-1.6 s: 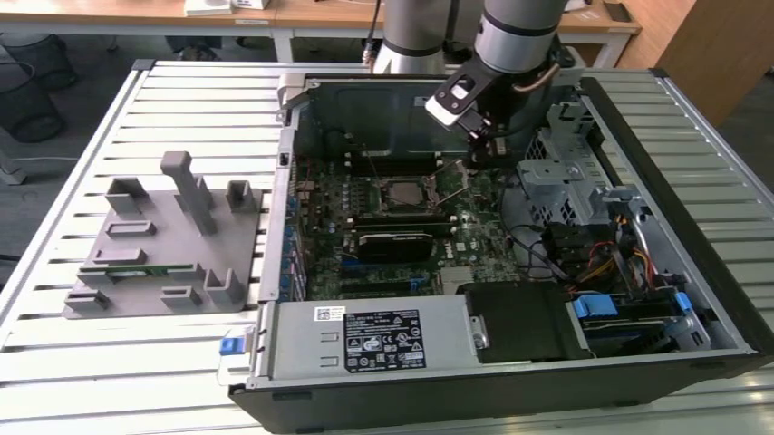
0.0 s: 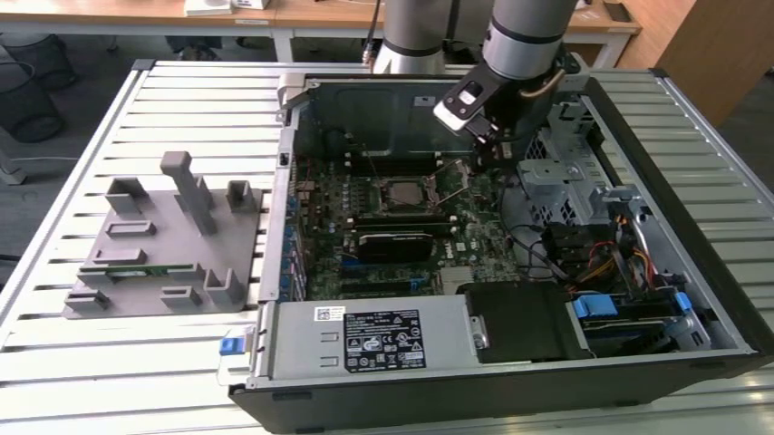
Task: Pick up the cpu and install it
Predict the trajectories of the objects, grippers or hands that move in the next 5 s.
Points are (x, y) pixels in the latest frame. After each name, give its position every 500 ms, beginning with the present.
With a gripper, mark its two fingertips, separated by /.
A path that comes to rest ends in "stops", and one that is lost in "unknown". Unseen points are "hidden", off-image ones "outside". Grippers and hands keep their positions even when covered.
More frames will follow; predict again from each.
metal CPU socket cover frame: (449, 182) (447, 182) (446, 181) (445, 180) (443, 179) (440, 178) (436, 177) (433, 176) (430, 176) (421, 180) (407, 190)
gripper: (477, 174)/(476, 174) (476, 177)/(475, 176) (473, 177)/(472, 176) (468, 175)/(468, 175) (463, 175)/(463, 175) (457, 176)/(456, 175) (452, 176)/(452, 176) (449, 177)/(449, 177) (445, 178)/(445, 177) (440, 179)/(439, 178) (434, 179)/(434, 179)

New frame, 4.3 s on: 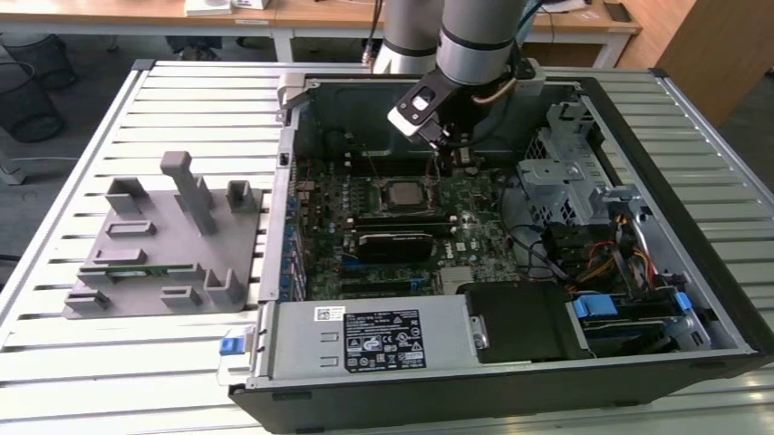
metal CPU socket cover frame: (428, 175) (411, 187) (407, 191) stops
gripper: (442, 178)/(442, 178) (437, 179)/(436, 178) (430, 180)/(429, 179) (419, 181)/(418, 180) (410, 182)/(410, 181) (406, 182)/(405, 181) (402, 182)/(402, 181) (396, 183)/(396, 182) (392, 185)/(392, 184) (390, 187)/(390, 187) (389, 190)/(389, 189)

